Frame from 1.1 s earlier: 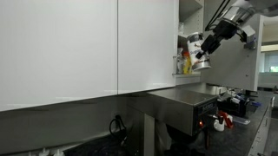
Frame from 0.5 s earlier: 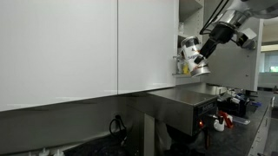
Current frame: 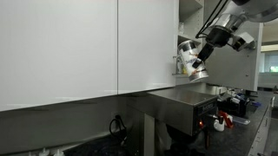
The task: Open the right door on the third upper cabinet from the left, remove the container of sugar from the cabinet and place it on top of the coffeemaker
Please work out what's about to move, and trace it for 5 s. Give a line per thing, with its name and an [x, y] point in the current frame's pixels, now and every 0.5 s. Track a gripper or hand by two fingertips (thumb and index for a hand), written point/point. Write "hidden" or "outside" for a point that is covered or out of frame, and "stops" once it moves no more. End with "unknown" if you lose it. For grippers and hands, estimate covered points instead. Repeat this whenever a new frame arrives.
white sugar canister: [193, 61] [186, 64] [180, 68] [176, 69] [175, 70] [174, 71] [174, 72] stops
bystander's hand: outside outside outside [265, 94]/[263, 96] [256, 94]/[254, 95] [254, 92]/[252, 94] [254, 90]/[251, 91] [256, 87]/[254, 89] [270, 84]/[268, 87] [275, 91]/[276, 93] outside
gripper: [195, 68]/[194, 67] [189, 71]/[188, 71] [183, 75]/[182, 75] [178, 75]/[178, 76] [176, 75]/[176, 77] [175, 79]/[176, 81] [175, 79]/[175, 82] [175, 79]/[175, 83] [175, 78]/[176, 82] [177, 78]/[177, 82] [183, 78]/[182, 81]

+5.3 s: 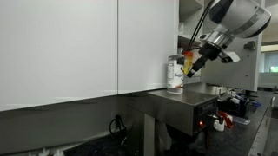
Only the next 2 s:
bystander's hand: outside [232, 91]/[229, 90] [227, 89]/[224, 89] [245, 88]/[242, 88] [261, 86]/[259, 88]
gripper: [189, 75]/[189, 77] [200, 66]/[202, 65] [220, 62]/[228, 56] [243, 62]/[251, 55] [244, 62]/[250, 55]

